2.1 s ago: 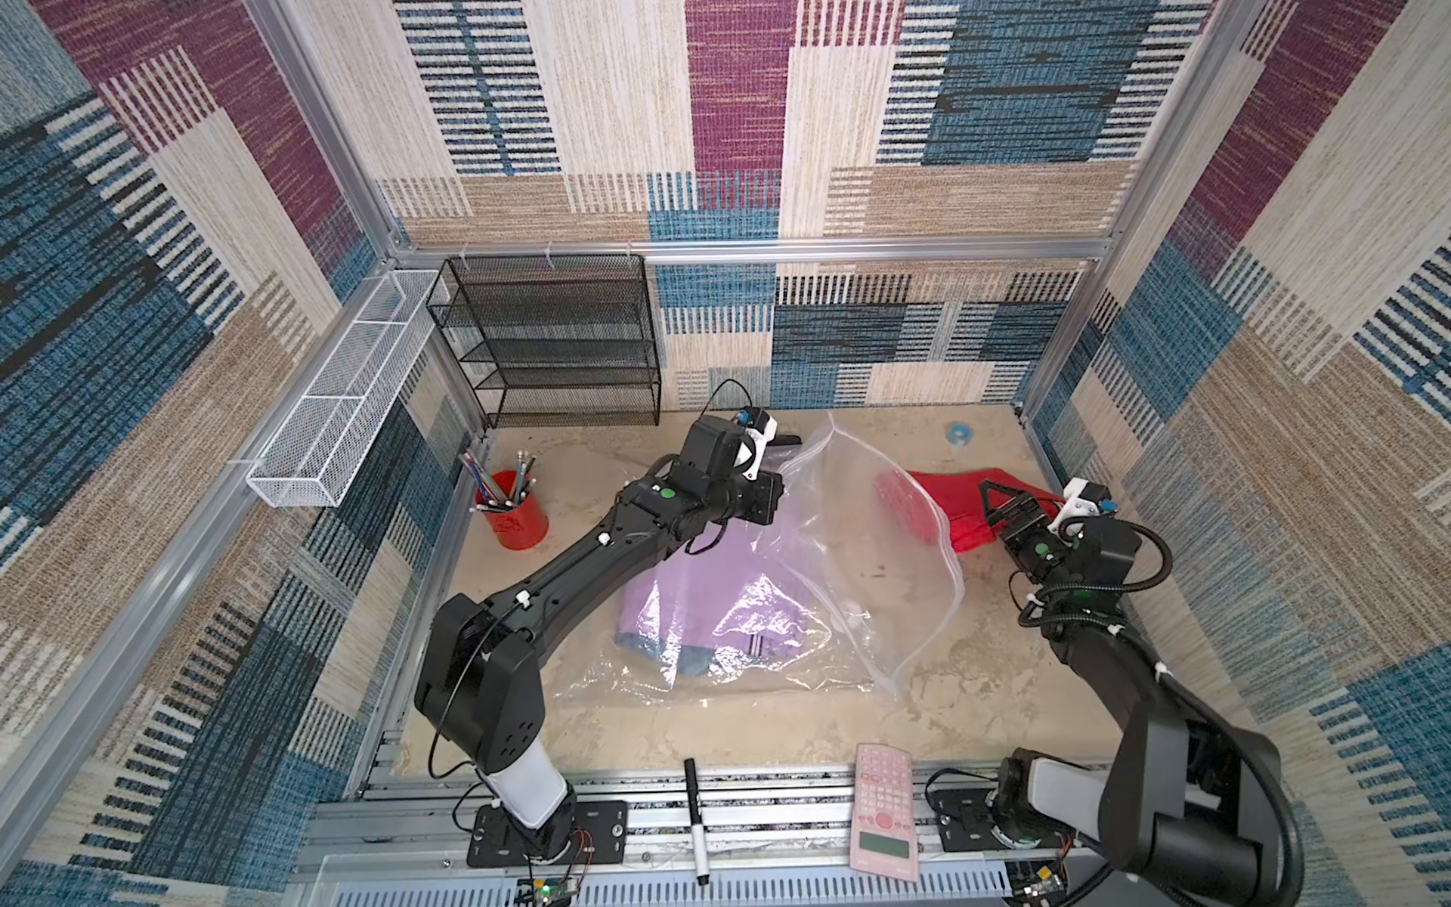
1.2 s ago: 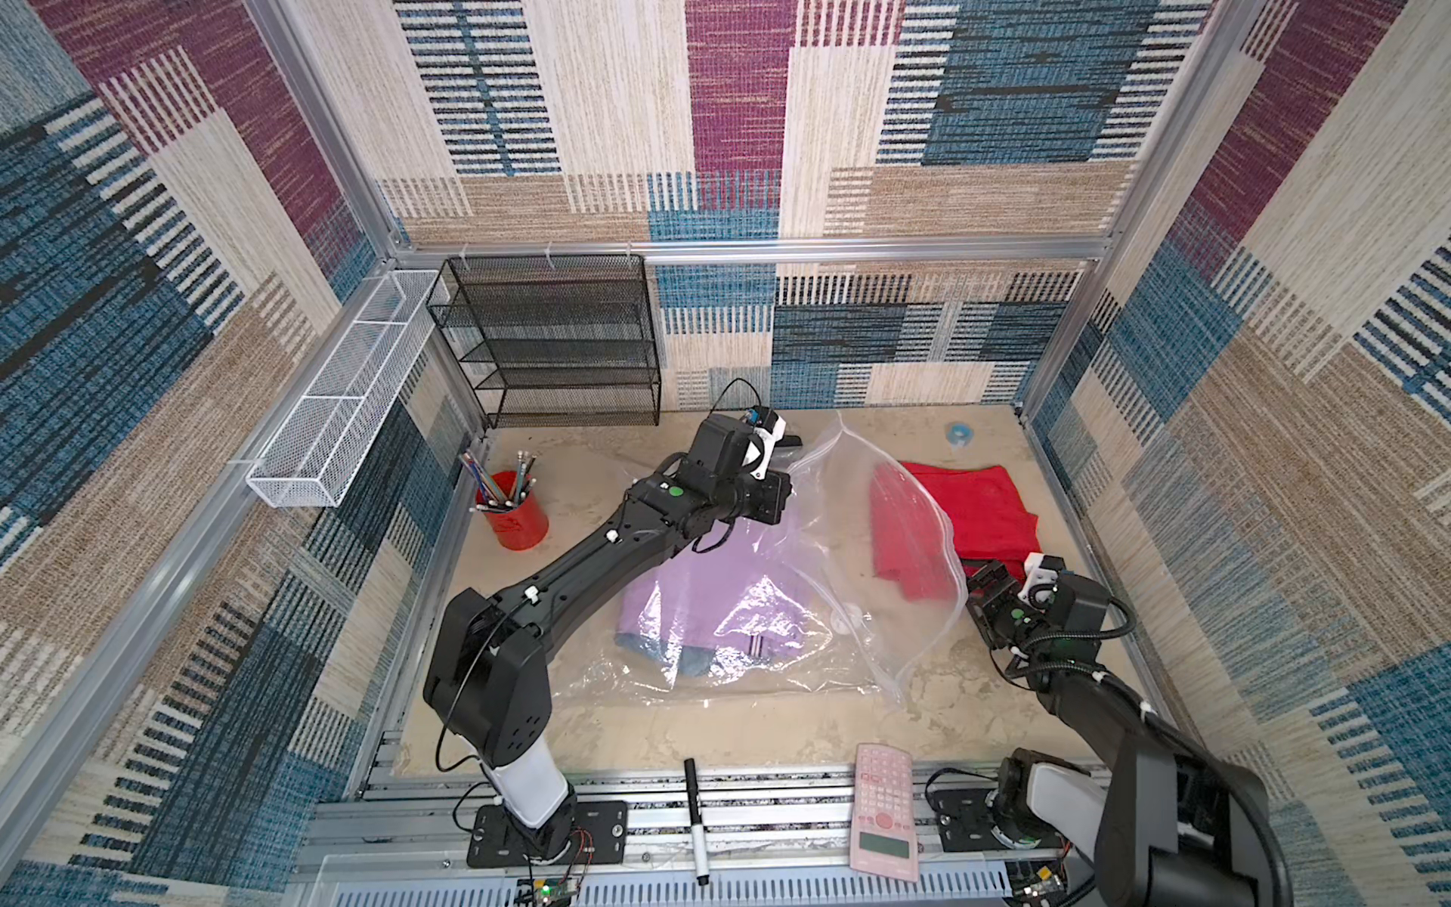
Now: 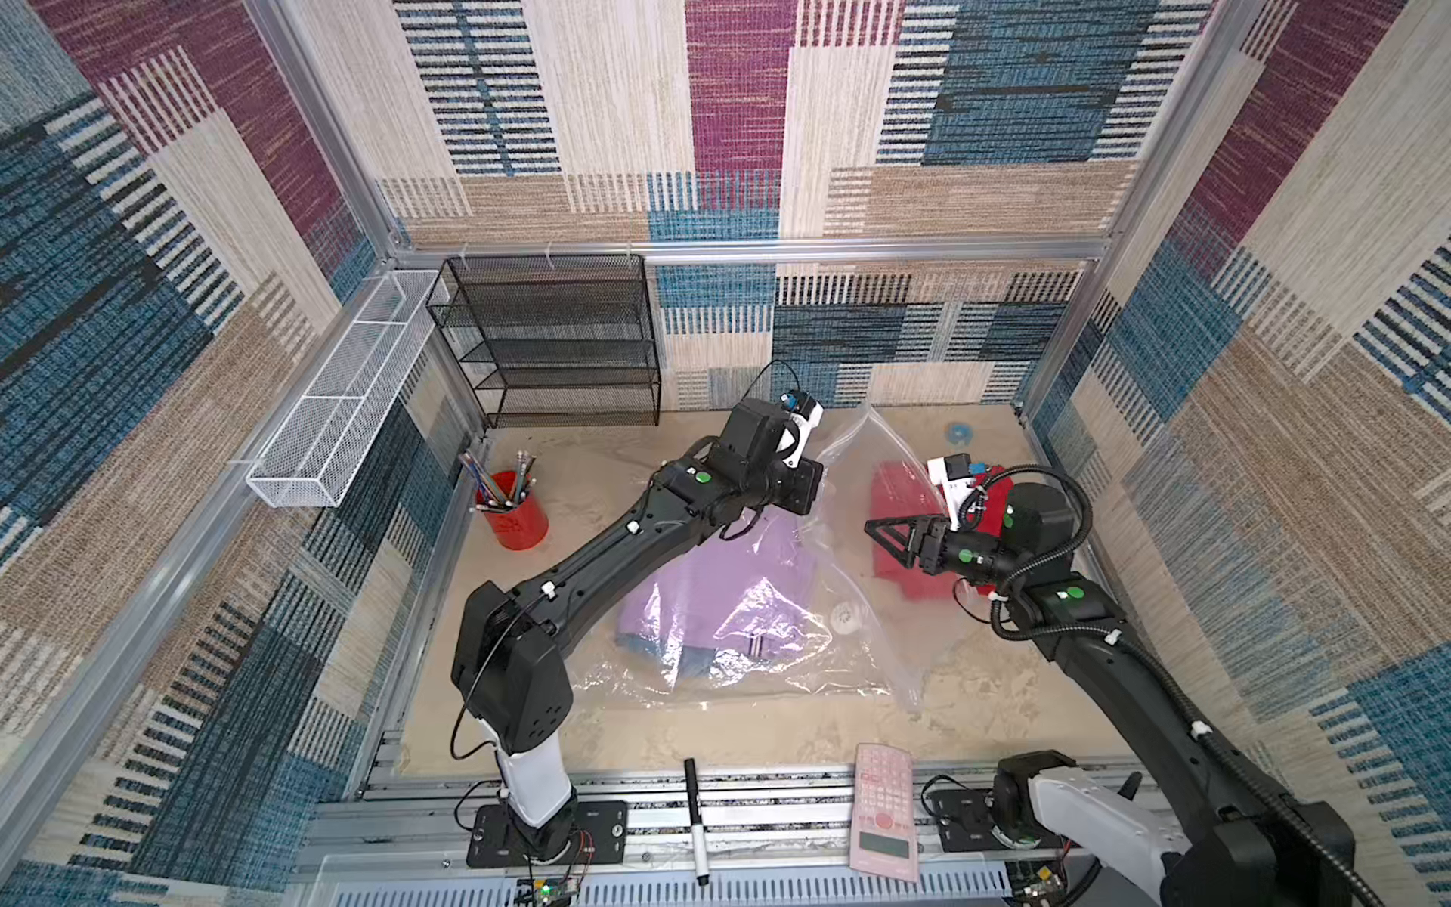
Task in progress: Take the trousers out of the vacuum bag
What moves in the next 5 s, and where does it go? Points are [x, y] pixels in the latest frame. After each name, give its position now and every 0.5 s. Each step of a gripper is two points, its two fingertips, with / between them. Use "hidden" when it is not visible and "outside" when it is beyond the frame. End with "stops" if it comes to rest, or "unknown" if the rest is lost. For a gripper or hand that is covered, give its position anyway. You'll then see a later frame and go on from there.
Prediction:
clear plastic vacuum bag: [773, 571] [782, 571] [790, 571] [793, 570] [800, 571] [801, 571] [803, 571] stops
robot's left gripper: [819, 476]/[821, 477] [866, 470]/[868, 471] [893, 480]/[895, 481] [895, 483]/[896, 484] [908, 478]/[910, 478] [914, 483]/[915, 484] [913, 480]/[915, 481] [920, 481]/[922, 482] [928, 486]/[930, 487] stops
robot's right gripper: [866, 526]/[882, 524] [846, 550]/[867, 552] [826, 567]/[851, 572] [836, 553]/[859, 560] [838, 561]/[861, 569] [815, 562]/[832, 571] [804, 572]/[819, 585] [796, 577]/[811, 589] [789, 578]/[798, 587] [797, 571]/[819, 582] [782, 570]/[801, 577]

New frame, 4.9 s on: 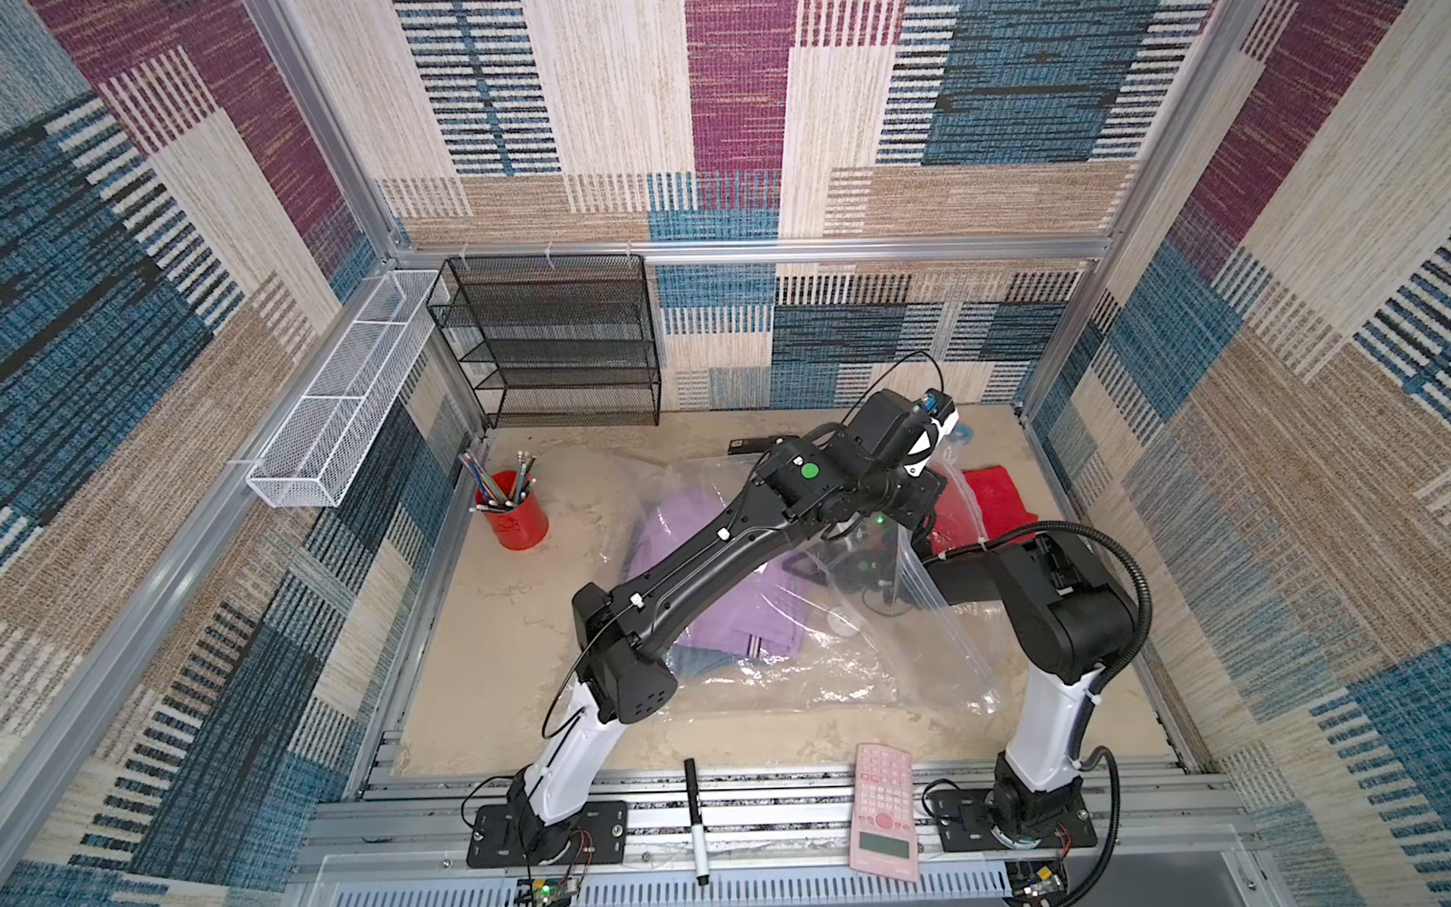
lilac trousers: [719, 576] [719, 576] [717, 578] [714, 580] [714, 580] [713, 580] [713, 577] [725, 580] [745, 580] [778, 575] [817, 566]
robot's left gripper: [930, 487]/[932, 488] [932, 488]/[933, 489] [934, 487]/[936, 488] [940, 486]/[941, 486] [943, 491]/[945, 492] [943, 492]/[945, 493] [942, 492]/[944, 493] [933, 492]/[934, 493] [931, 484]/[933, 485] [904, 481]/[906, 481] [893, 474]/[894, 474]
robot's right gripper: [785, 569]/[805, 577] [778, 575]/[793, 583] [783, 579]/[790, 590] [773, 581]/[780, 593] [772, 572]/[772, 584] [753, 575]/[753, 587] [748, 582]/[748, 586] [774, 599]/[774, 601] [780, 571]/[780, 572] [819, 557]/[819, 558] [858, 547]/[858, 548]

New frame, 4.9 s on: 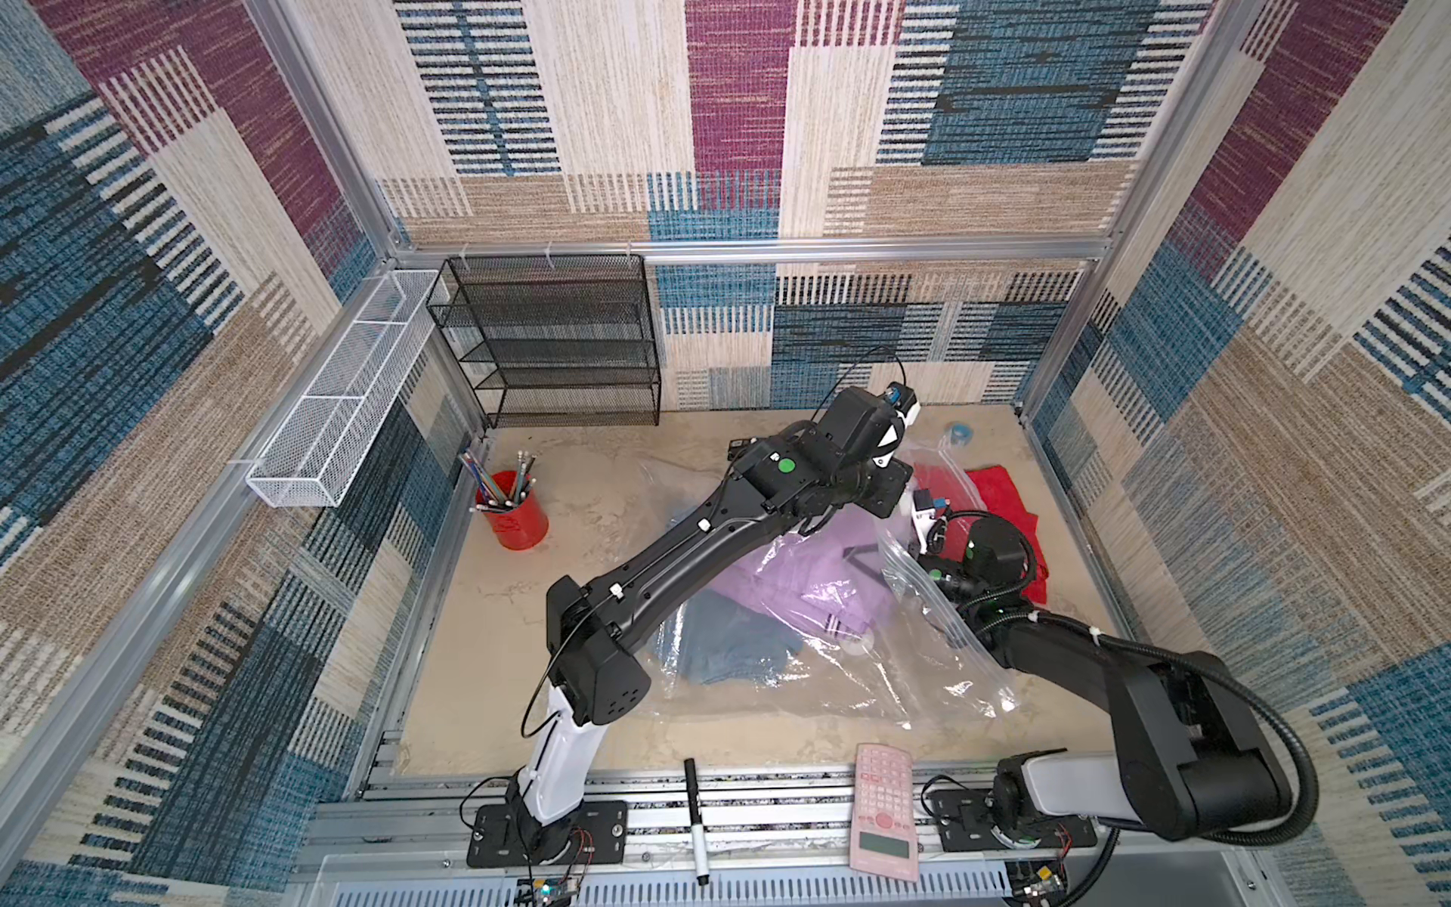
lilac trousers: [809, 569] [848, 556] [889, 542] [930, 533] [964, 505] [997, 477] [1025, 450] [995, 444] [973, 455] [948, 485] [933, 511]
robot's left gripper: [894, 475]/[896, 475] [888, 473]/[889, 473] [885, 477]/[887, 478] [878, 483]/[880, 483] [872, 481]/[873, 482] [859, 490]/[860, 491] [833, 505]/[834, 506] [813, 518]/[815, 519] stops
robot's right gripper: [846, 552]/[847, 553] [880, 544]/[881, 545] [908, 520]/[910, 520] [944, 505]/[948, 506] [997, 485]/[1001, 486] [1058, 433]/[1064, 434] [1047, 408]/[1051, 410] [1010, 407]/[1013, 409] [999, 408]/[1002, 410] [958, 471]/[960, 474] [934, 513]/[942, 534]

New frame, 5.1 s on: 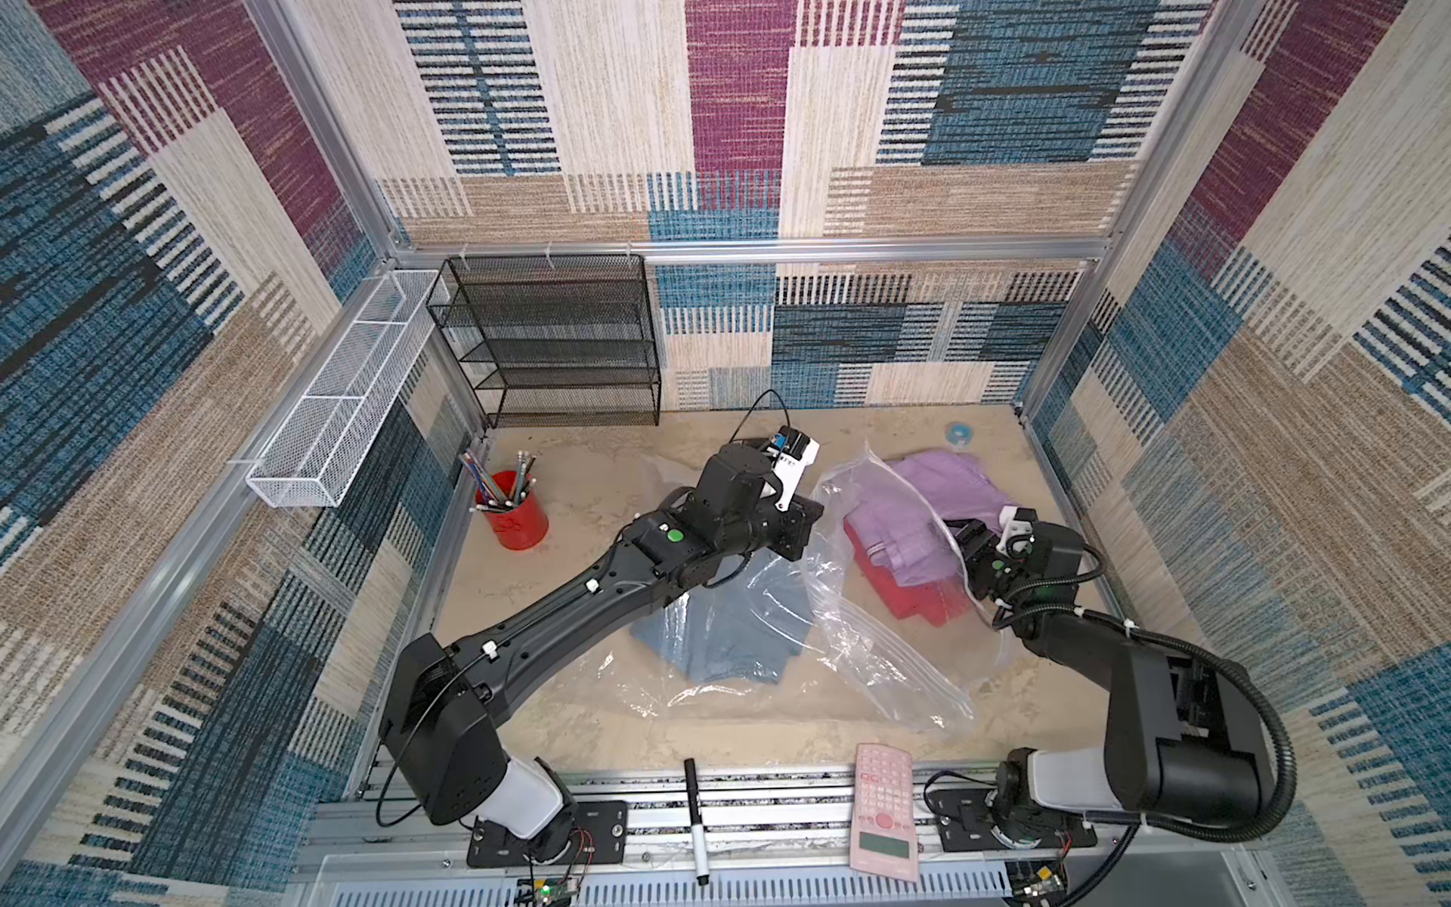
lilac trousers: [930, 517] [941, 540] [952, 562] [959, 575] [960, 582] [957, 589] [960, 593] [966, 590] stops
robot's left gripper: [820, 510]/[821, 510] [821, 504]/[822, 505] [820, 504]/[822, 505] [821, 501]/[822, 502] [820, 499]/[822, 499] [813, 492]/[814, 493] [811, 489]/[812, 489] [811, 490]/[813, 491] [818, 487]/[820, 488] [861, 515]/[879, 522] [824, 476]/[869, 498]
robot's right gripper: [930, 522]/[942, 552] [973, 507]/[991, 538] [954, 539]/[971, 571] [950, 584]/[969, 629] [969, 588]/[997, 642] [1000, 586]/[1038, 645] [979, 648]/[1017, 708] [987, 598]/[1026, 650] [999, 556]/[1040, 600] [988, 583]/[1020, 628] [990, 590]/[1022, 635]

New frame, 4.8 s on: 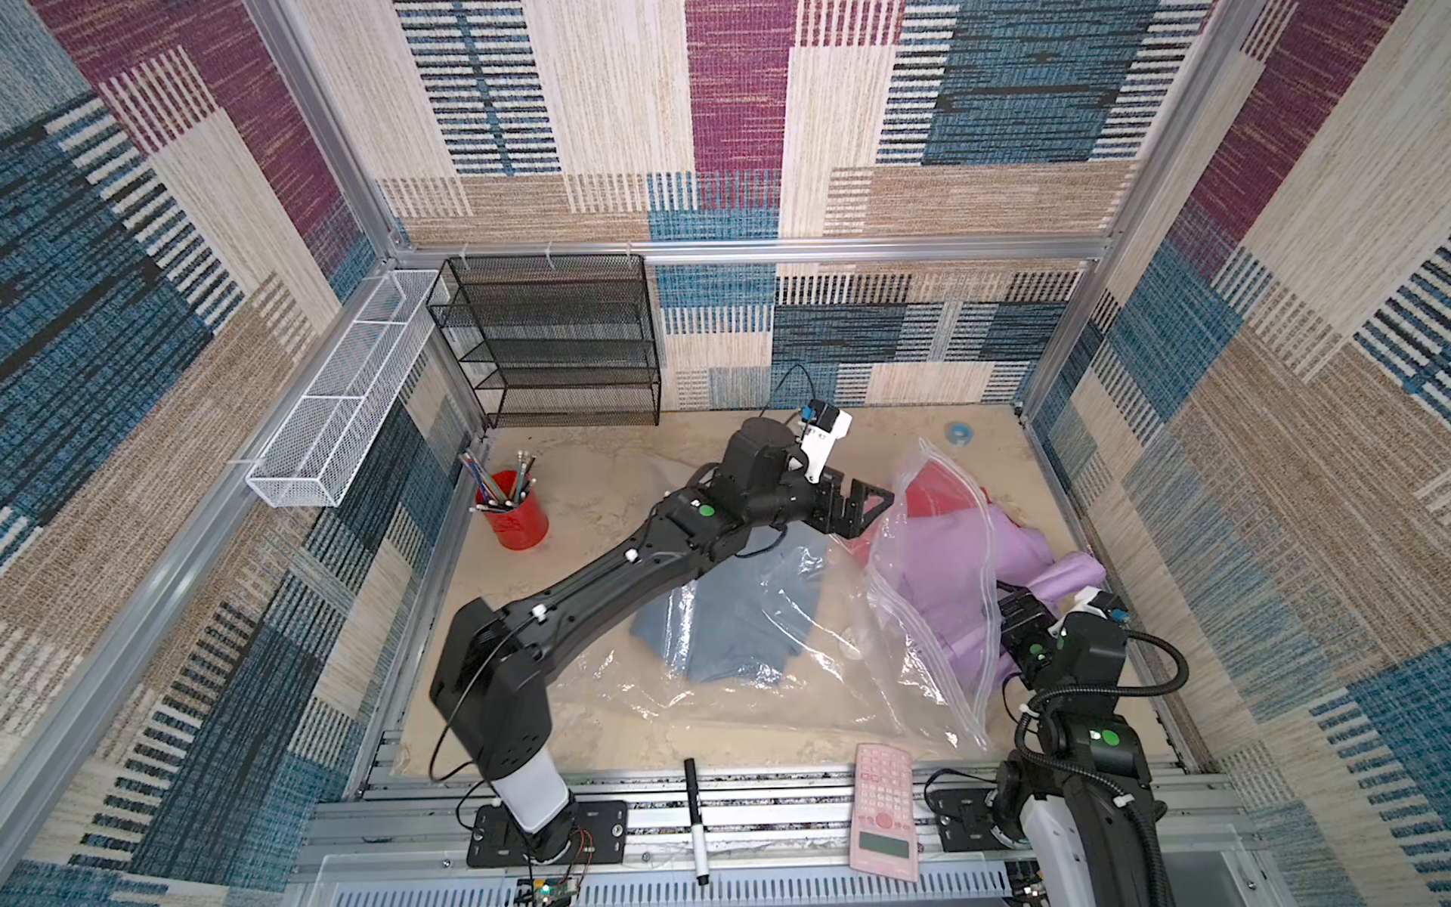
robot's left gripper: [844, 480]/[891, 501] [877, 559]/[878, 560] [945, 603]/[946, 603] [958, 623]/[959, 623] [945, 624]/[946, 625] [938, 620]/[939, 621] [934, 594]/[940, 595] [934, 576]/[969, 587] [961, 589]/[1003, 607] [980, 600]/[982, 602] [942, 566]/[944, 566]
robot's right gripper: [992, 584]/[1024, 629] [990, 591]/[1021, 636] [992, 593]/[1020, 638] [989, 599]/[1017, 645] [1013, 587]/[1041, 638] [1036, 558]/[1069, 609] [1015, 538]/[1048, 579] [1031, 533]/[1065, 574] [1037, 538]/[1072, 581] [1034, 542]/[1068, 585] [985, 541]/[1015, 563]

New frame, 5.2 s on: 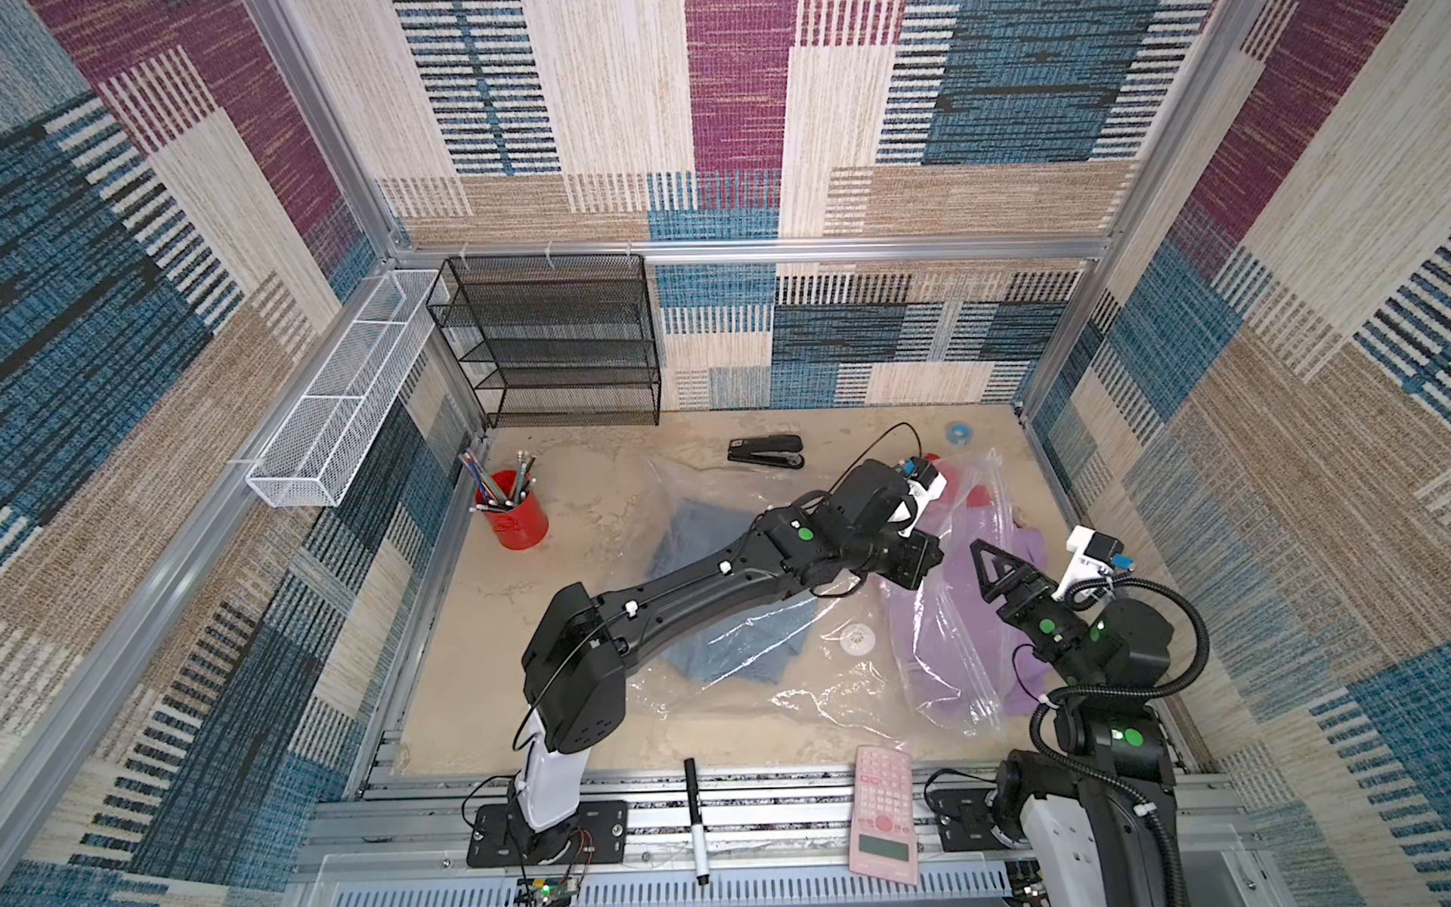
robot's left gripper: [939, 557]/[940, 558] [936, 557]/[938, 558] [963, 567]/[964, 568] [981, 560]/[983, 562] [984, 566]/[985, 568] [981, 569]/[983, 571] [967, 558]/[968, 560] [949, 558]/[951, 559] [965, 553]/[966, 555] [971, 541]/[972, 542] [972, 536]/[974, 538]
robot's right gripper: [974, 543]/[995, 558] [929, 578]/[938, 595] [913, 576]/[917, 593] [875, 579]/[883, 600] [832, 589]/[847, 616] [796, 581]/[811, 606] [777, 573]/[788, 596] [780, 579]/[783, 604] [788, 593]/[793, 616] [774, 589]/[778, 609] [766, 576]/[773, 589]

